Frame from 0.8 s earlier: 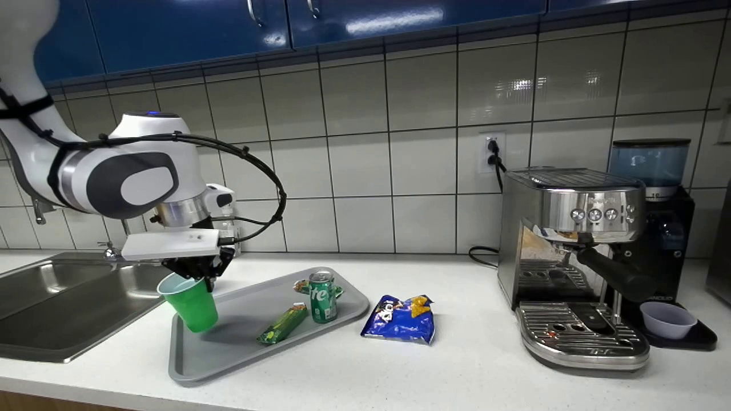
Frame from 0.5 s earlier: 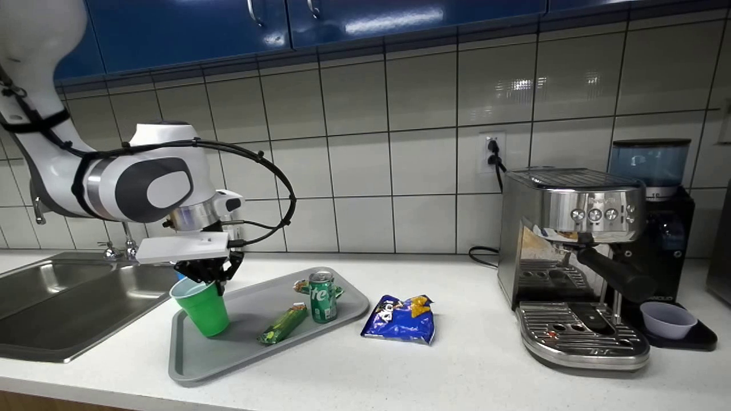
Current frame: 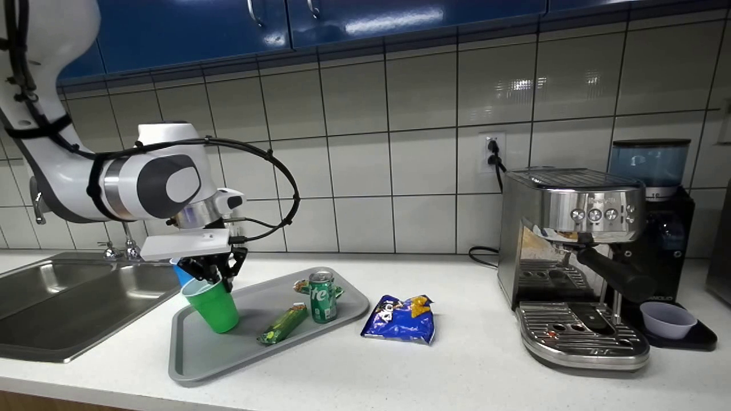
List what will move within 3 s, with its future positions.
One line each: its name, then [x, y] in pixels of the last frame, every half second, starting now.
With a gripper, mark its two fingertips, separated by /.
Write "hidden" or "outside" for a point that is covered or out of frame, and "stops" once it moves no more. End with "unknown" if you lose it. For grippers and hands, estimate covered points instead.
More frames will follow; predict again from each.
gripper: [229, 290]/[221, 291] [239, 284]/[208, 289] [248, 276]/[207, 282] [248, 260]/[207, 267] [244, 256]/[201, 263] [246, 250]/[202, 258] [248, 248]/[204, 256]

